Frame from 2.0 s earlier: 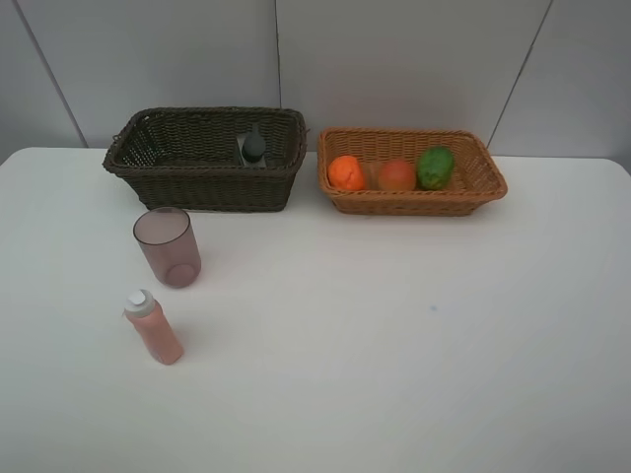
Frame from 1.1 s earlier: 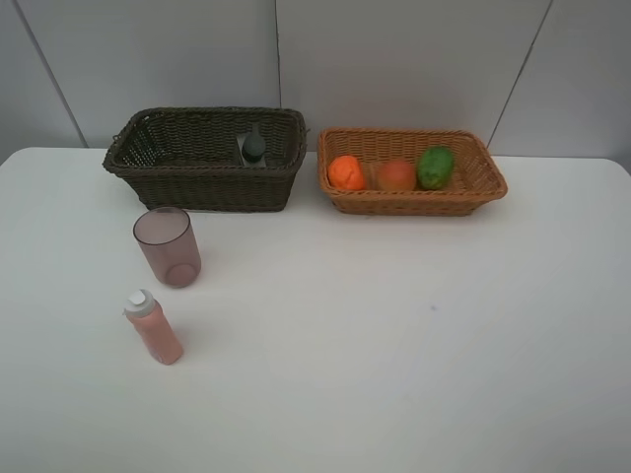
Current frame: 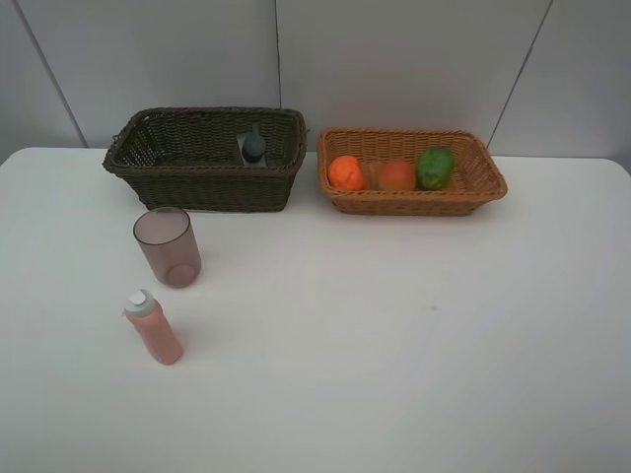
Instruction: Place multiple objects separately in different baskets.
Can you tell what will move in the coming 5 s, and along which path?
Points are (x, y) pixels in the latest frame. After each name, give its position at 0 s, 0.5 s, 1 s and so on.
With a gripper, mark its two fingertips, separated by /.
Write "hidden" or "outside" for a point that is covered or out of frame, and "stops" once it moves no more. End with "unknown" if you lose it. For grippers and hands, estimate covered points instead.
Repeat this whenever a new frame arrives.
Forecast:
translucent purple cup: (168, 247) (168, 247) (168, 247) (168, 247) (168, 247) (168, 247) (168, 247) (168, 247) (171, 249) (173, 249) (166, 207)
black robot gripper: outside outside outside outside (81, 198)/(149, 215) (159, 223)/(223, 244) (163, 236)/(223, 257) (166, 249)/(223, 270) (186, 261)/(206, 270) (191, 264)/(201, 269) (189, 223)/(198, 226)

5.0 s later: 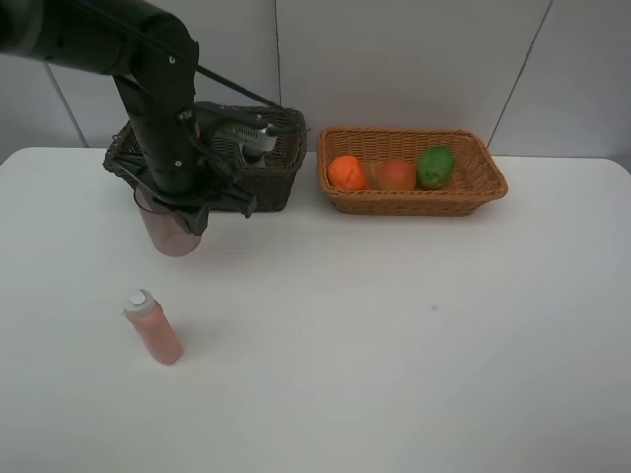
translucent purple cup: (168, 216) (152, 112) (150, 114) (167, 144) (173, 146) stops
black robot gripper: (190, 232)/(199, 235) (178, 125)/(188, 126) (169, 124)/(177, 124) (181, 152)/(193, 152) (166, 153)/(205, 152) (145, 149)/(198, 155) (136, 175)/(173, 196) (154, 242)/(144, 286) (163, 258)/(129, 312) (171, 274)/(117, 338) (183, 278)/(134, 340)

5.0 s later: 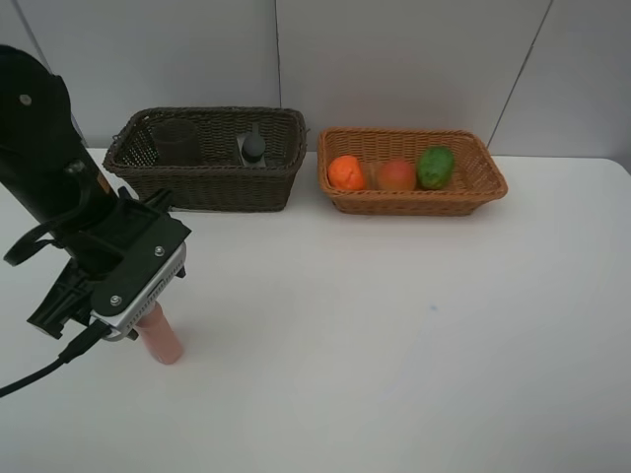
pink bottle with white cap: (155, 328) (155, 327) (166, 302) (177, 277) (188, 251) (180, 154) (188, 108) (208, 133) (209, 141) (213, 144) (216, 148)
black robot gripper: (183, 276)/(134, 338) (183, 300)/(137, 356) (188, 282)/(154, 326) (194, 264)/(170, 296) (199, 246)/(187, 265) (177, 147)/(188, 157) (177, 101)/(200, 105) (197, 128)/(220, 131) (196, 134)/(220, 137) outside outside

